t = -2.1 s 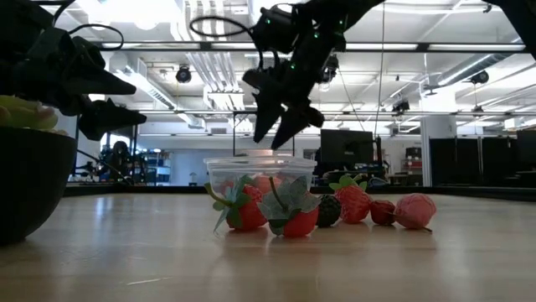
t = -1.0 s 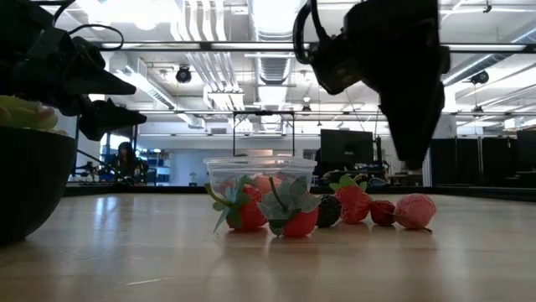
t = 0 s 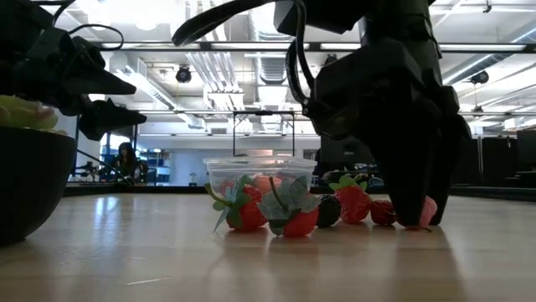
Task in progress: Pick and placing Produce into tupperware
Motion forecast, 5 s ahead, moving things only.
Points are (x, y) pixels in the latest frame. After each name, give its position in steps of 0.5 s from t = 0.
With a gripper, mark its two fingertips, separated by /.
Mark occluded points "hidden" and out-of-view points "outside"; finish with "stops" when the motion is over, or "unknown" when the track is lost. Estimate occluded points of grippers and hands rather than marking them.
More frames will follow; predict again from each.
pink round fruit: (416, 211) (390, 179) (279, 67) (267, 114) (274, 82) (266, 101) (270, 109) (312, 140) (363, 178) (380, 200) (381, 200)
dark red cherry: (383, 212) (359, 179) (257, 62) (255, 112) (257, 81) (254, 98) (259, 107) (297, 139) (343, 177) (331, 202) (331, 202)
strawberry with green leaves: (352, 201) (342, 202) (303, 203) (309, 202) (305, 202) stops
robot's right gripper: (414, 234)/(434, 231) (413, 228)/(420, 227) (252, 61)/(261, 69) (265, 131)/(271, 133) (281, 63)/(286, 75) (265, 100)/(271, 106) (268, 117)/(274, 121) (368, 121)/(369, 124) (372, 184)/(374, 185) (368, 192)/(376, 194) (388, 182)/(393, 183)

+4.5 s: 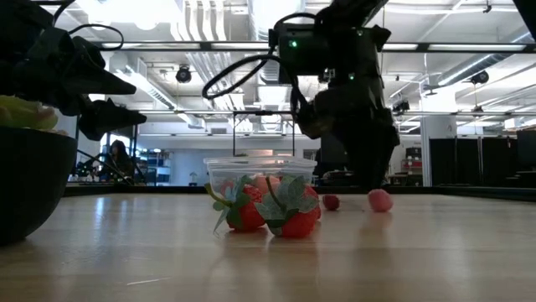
pink round fruit: (380, 200) (381, 200) (381, 200) (372, 192) (325, 152) (278, 111) hidden hidden hidden hidden hidden
robot's right gripper: (368, 192)/(376, 194) (388, 182)/(393, 183) (374, 199)/(384, 200) (377, 205)/(384, 203) (376, 199)/(379, 199) (275, 114)/(281, 116) (264, 120)/(278, 126) (330, 155)/(338, 159) (325, 183)/(338, 184) (318, 198)/(333, 199) (328, 205)/(340, 205)

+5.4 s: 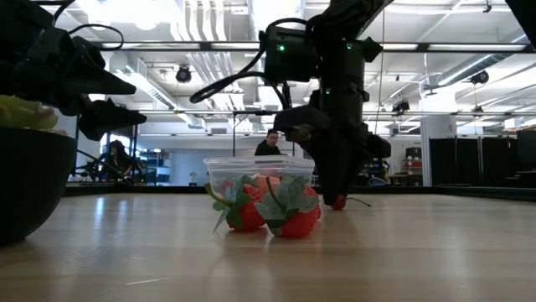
dark red cherry: (338, 202) (259, 121) hidden hidden hidden hidden hidden hidden hidden hidden hidden
strawberry with green leaves: (303, 202) (303, 202) (303, 202) (303, 202) (308, 202) (314, 201) (316, 201) (323, 201) (300, 179) (263, 143) (263, 155)
robot's right gripper: (332, 204)/(338, 205) (255, 122)/(259, 124) (245, 118)/(259, 125) (300, 140)/(311, 146) (293, 180)/(313, 185) (293, 196)/(312, 200) (300, 200)/(315, 203) (305, 203)/(325, 207) (317, 209)/(330, 211) (235, 124)/(248, 129) (264, 137)/(277, 141)

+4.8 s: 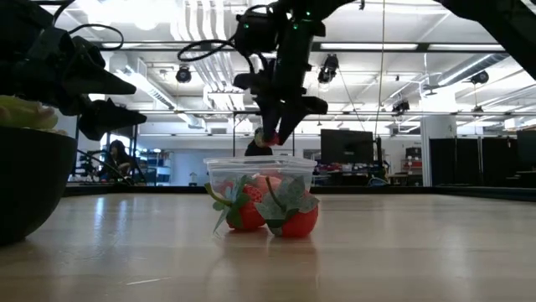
strawberry with green leaves: (266, 138) (259, 182) hidden hidden hidden hidden (259, 184) stops
blackberry: hidden hidden hidden hidden hidden (269, 174) (255, 113) (261, 178) (260, 191) stops
strawberry with grey-green leaves: (289, 210) (289, 210) (290, 210) (292, 210) (295, 210) (300, 210) stops
robot's right gripper: (268, 140)/(279, 142) (259, 123)/(276, 133) (285, 153)/(312, 169) (281, 194)/(313, 202) (279, 216)/(305, 220) (266, 183)/(281, 188) (246, 114)/(256, 116) (253, 130)/(270, 135) (256, 135)/(257, 142) (263, 172)/(257, 173) (229, 183)/(229, 180)

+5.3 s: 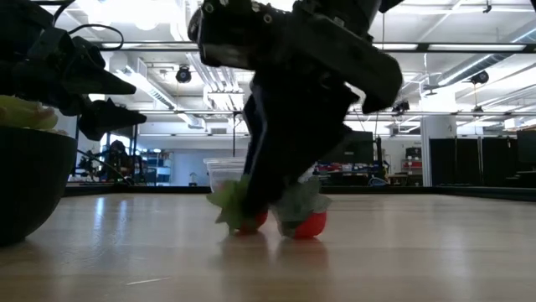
strawberry with long green stem: (240, 207) (228, 207) (216, 206) (205, 205) (201, 203) (202, 203) (203, 203) (204, 202) (209, 201) (225, 158) (246, 110)
strawberry with grey-green leaves: (301, 210) (308, 210) (316, 210) (322, 210) stops
robot's right gripper: (249, 210)/(244, 199) (259, 221)/(251, 208) (264, 223)/(261, 215) (235, 196)/(238, 194) (225, 194)/(236, 192) (204, 194)/(224, 194) (196, 213)/(215, 209) (194, 209)/(213, 205) (201, 209)/(215, 209) (185, 139)/(201, 143) (256, 131)/(269, 132)

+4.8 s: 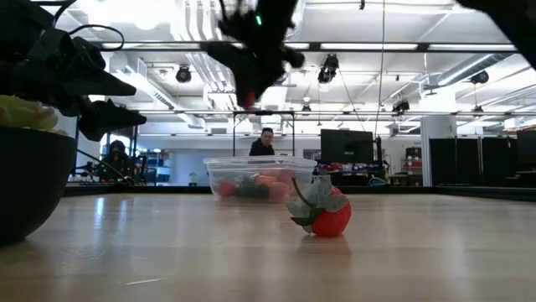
strawberry with long green stem: (245, 98) (246, 128) (247, 158) (248, 182) stops
strawberry with grey-green leaves: (322, 210) (322, 210) (322, 210) (322, 210) (322, 210) (322, 210) (320, 209) (318, 209) (282, 167) (253, 143) (264, 172)
robot's right gripper: (237, 104)/(250, 101) (266, 146)/(280, 146) (296, 135)/(300, 139) (392, 171)/(357, 169) (352, 205)/(332, 192) (329, 218)/(311, 203) (328, 230)/(311, 212) (331, 231)/(317, 218) (292, 202)/(293, 195) (246, 124)/(259, 127) (256, 139)/(271, 144)

